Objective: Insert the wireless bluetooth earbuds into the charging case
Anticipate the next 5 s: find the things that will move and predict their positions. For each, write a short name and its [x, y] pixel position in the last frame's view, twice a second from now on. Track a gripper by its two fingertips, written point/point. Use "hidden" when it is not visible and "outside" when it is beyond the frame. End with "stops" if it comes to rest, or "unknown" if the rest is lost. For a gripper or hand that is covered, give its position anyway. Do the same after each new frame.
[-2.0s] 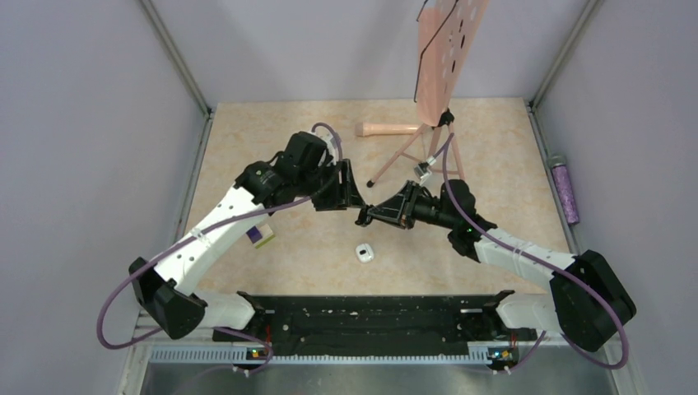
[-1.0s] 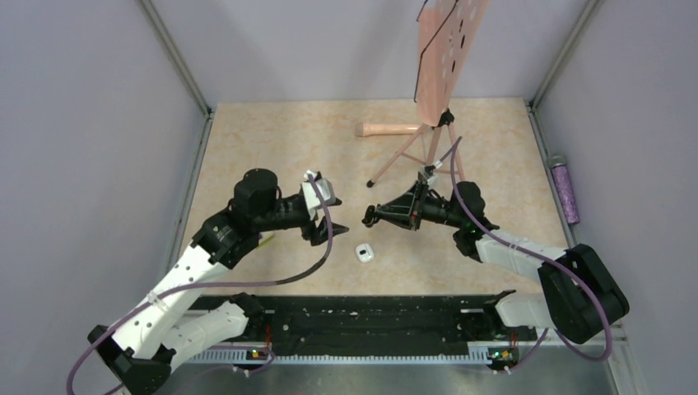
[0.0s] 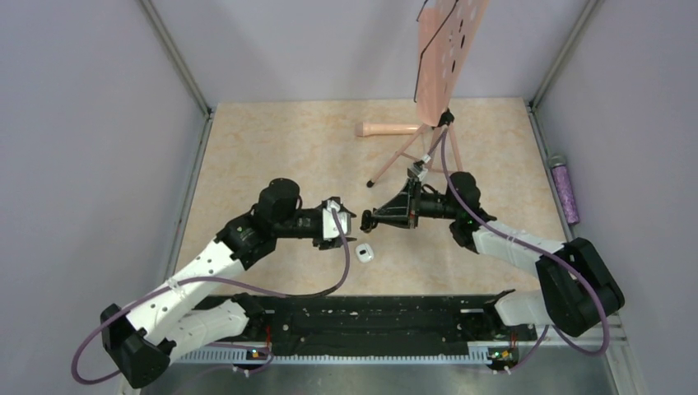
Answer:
black charging case: [368, 222] [366, 225] [366, 224] [365, 223] [365, 223] [365, 224] [366, 226] [366, 230] [366, 232] [366, 231] [369, 240]
robot's left gripper: [356, 216]/[357, 238] [354, 221]/[354, 238] [361, 223]/[360, 243] [363, 221]/[363, 236] [364, 225]/[364, 232] [363, 228]/[363, 233] [362, 230]/[362, 235] [361, 235]/[361, 239] [362, 235]/[362, 239] [364, 226]/[364, 230] [358, 238]/[358, 241]
robot's right gripper: [375, 215]/[375, 217] [372, 219]/[372, 221] [371, 218]/[371, 220] [370, 217]/[370, 219] [370, 217]/[370, 219] [371, 219]/[371, 221] [372, 222]/[373, 224] [374, 228]/[375, 230] [373, 228]/[374, 230] [372, 227]/[373, 228] [374, 237]/[376, 238]

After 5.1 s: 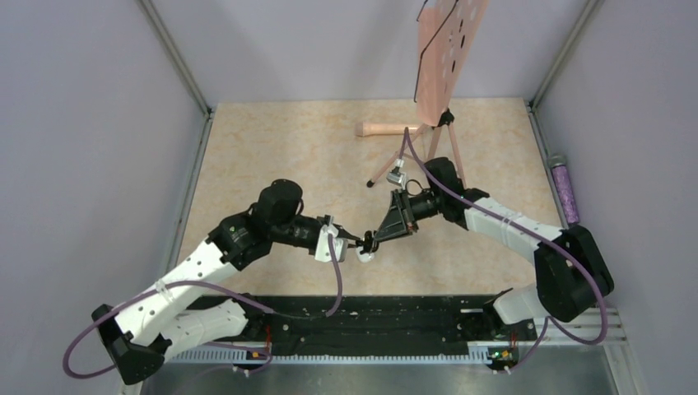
black charging case: [370, 242] [376, 254] stops
robot's left gripper: [359, 240]/[359, 244] [367, 257]/[365, 261] [373, 259]/[371, 262] stops
robot's right gripper: [375, 239]/[376, 240] [383, 254]/[384, 254] [382, 250]/[382, 250] stops

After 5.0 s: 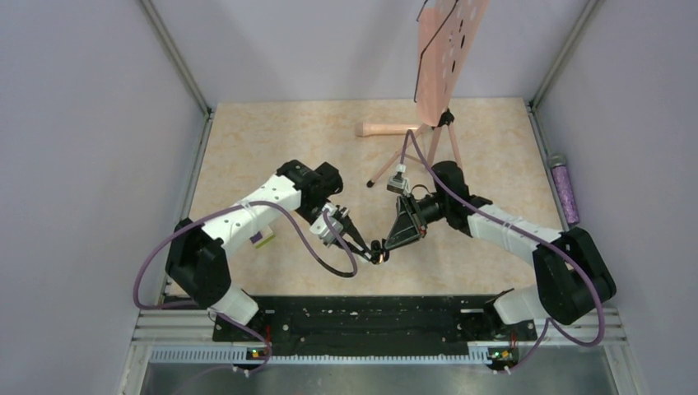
black charging case: [380, 251] [380, 251] [380, 252] [380, 251] [379, 251] [378, 253] [369, 238] [366, 226] [365, 217] [372, 222] [375, 222]
robot's left gripper: [373, 257]/[371, 259] [373, 257]/[372, 259] [373, 258]/[373, 259] [373, 258]/[373, 258] [373, 255]/[373, 255] [370, 242]/[370, 242] [365, 235]/[365, 235] [351, 230]/[351, 230] [350, 209]/[350, 209] [351, 184]/[351, 185] [356, 157]/[352, 189]
robot's right gripper: [386, 246]/[385, 248] [386, 247]/[386, 248] [386, 247]/[386, 248] [386, 246]/[386, 247] [386, 245]/[386, 246] [384, 248]/[384, 250] [375, 232]/[376, 234] [371, 216]/[371, 219] [373, 211]/[374, 214] [380, 219]/[381, 221] [384, 220]/[386, 222]

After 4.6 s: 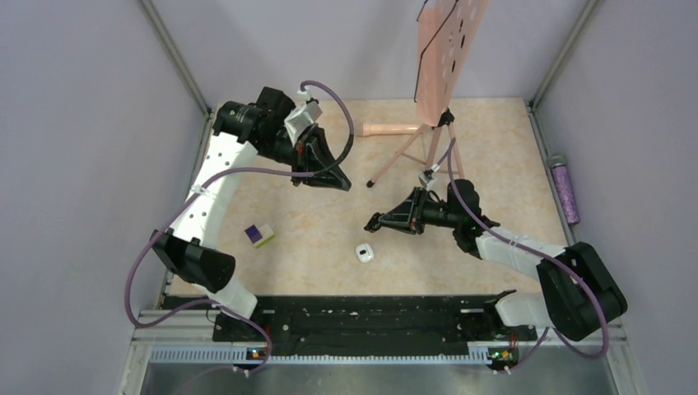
black charging case: [373, 223] [375, 222] [378, 222] [381, 221] [386, 215] [389, 209] [388, 209] [388, 210] [388, 210] [389, 211] [389, 215]
robot's left gripper: [351, 184]/[350, 186] [351, 152]/[356, 180] [318, 140]/[342, 134] [324, 190]/[337, 172] [348, 228]/[360, 210] [362, 229]/[370, 212] [370, 222]/[377, 205] [376, 221]/[381, 206] [379, 221]/[383, 211] stops
robot's right gripper: [381, 219]/[382, 221] [385, 220]/[386, 221] [386, 219]/[387, 221] [386, 220]/[388, 222] [396, 214]/[397, 216] stops

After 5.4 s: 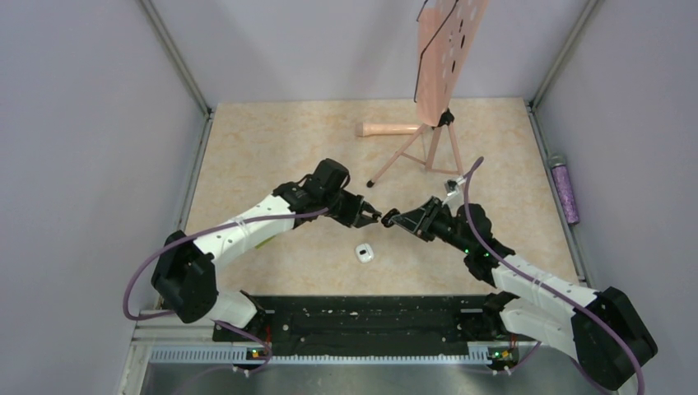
robot's left gripper: [377, 219]/[379, 214] [383, 211]/[387, 209] [376, 223]/[378, 225] [377, 227]/[379, 230] stops

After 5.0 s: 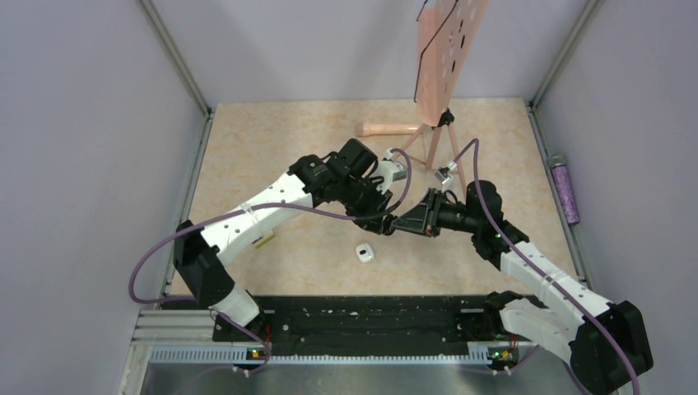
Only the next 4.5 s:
black charging case: [388, 225] [388, 225] hidden hidden hidden hidden [358, 226] [345, 225] [351, 232] [353, 234]
robot's left gripper: [378, 228]/[381, 231] [381, 230]/[384, 233] [382, 229]/[385, 233] [380, 227]/[385, 233] [375, 223]/[385, 233] [366, 204]/[388, 226] [293, 175]/[325, 179] [274, 172]/[308, 170] stops
robot's right gripper: [394, 222]/[395, 224] [392, 223]/[393, 225] [391, 220]/[392, 221] [391, 219]/[392, 220] [391, 217]/[392, 218] [389, 218]/[390, 219] [354, 221]/[355, 223] [348, 216]/[349, 218] [359, 229]/[360, 232] [360, 217]/[372, 228]

